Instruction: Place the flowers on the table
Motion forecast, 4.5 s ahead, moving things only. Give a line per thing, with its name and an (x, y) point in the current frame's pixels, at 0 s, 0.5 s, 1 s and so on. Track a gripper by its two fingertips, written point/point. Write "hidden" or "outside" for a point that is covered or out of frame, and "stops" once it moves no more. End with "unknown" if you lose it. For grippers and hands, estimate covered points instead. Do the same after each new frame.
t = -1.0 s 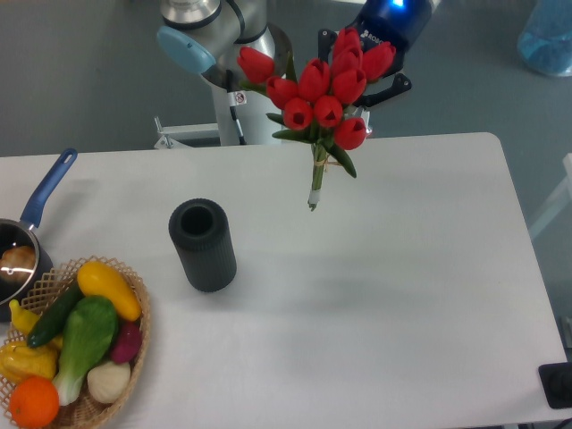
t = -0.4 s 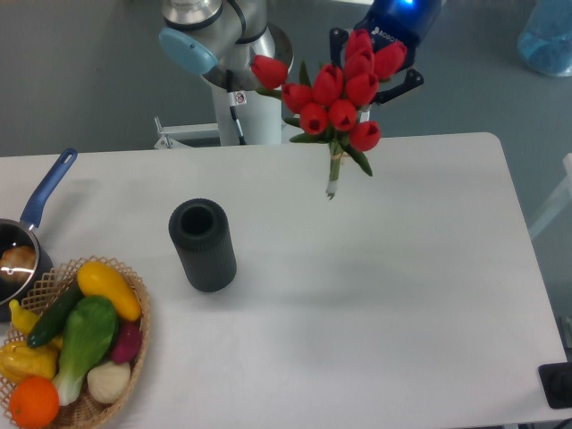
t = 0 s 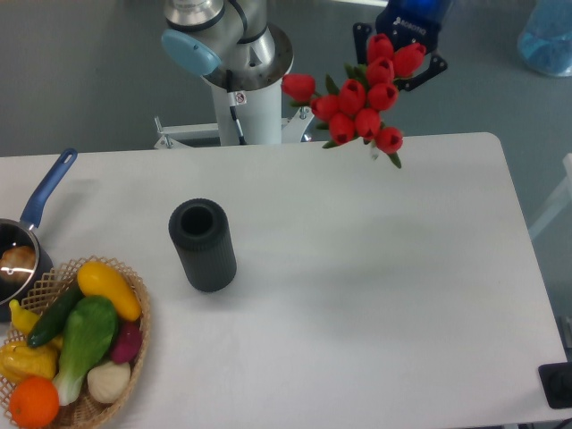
red tulip bouquet: (357, 102) (383, 104) (377, 139) (348, 206) (342, 236) (340, 244) (335, 247) (330, 250) (327, 252) (326, 253)
gripper: (379, 112)/(366, 107) (409, 85)/(397, 81) (397, 130)/(386, 124) (366, 199)/(356, 192) (364, 225)/(354, 219) (361, 227)/(350, 223) (352, 229)/(340, 224) (348, 236)/(335, 231) (351, 238)/(332, 230) (378, 236)/(334, 219)

